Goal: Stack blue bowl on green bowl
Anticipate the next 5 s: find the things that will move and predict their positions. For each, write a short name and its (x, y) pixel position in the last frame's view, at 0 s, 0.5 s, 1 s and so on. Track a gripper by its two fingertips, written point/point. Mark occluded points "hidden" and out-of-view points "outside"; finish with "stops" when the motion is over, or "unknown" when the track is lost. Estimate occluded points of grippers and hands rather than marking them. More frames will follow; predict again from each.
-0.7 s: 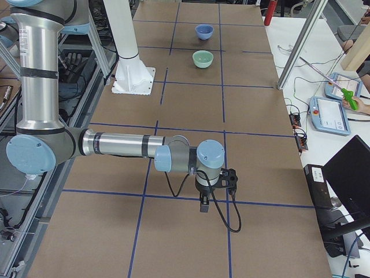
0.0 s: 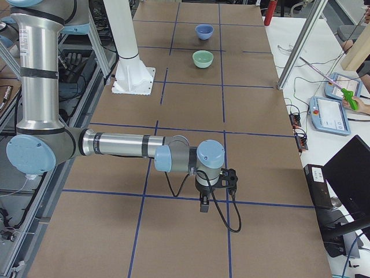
blue bowl: (204, 32) (204, 32) (204, 32) (204, 32) (204, 32) (204, 32) (204, 31) (204, 30) (204, 29) (211, 12) (212, 14)
right gripper: outside outside (207, 17)/(207, 14) (206, 19)/(206, 16) (205, 22)/(205, 20) (204, 26)/(204, 23) (203, 27)/(203, 24) (203, 26)/(203, 23) (203, 24)/(203, 22) outside outside

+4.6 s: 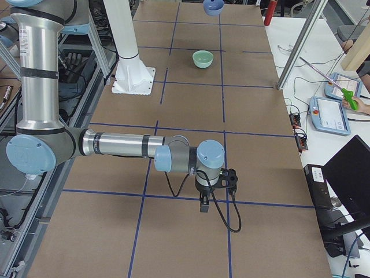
blue bowl: (213, 7) (211, 17) (209, 27) (207, 37) (205, 46) (204, 53) stops
right gripper: outside outside outside (204, 32)/(204, 30) (203, 41)/(203, 39) (202, 47)/(202, 44) (205, 43)/(205, 39) (213, 26)/(213, 23) (217, 16)/(217, 12) outside outside

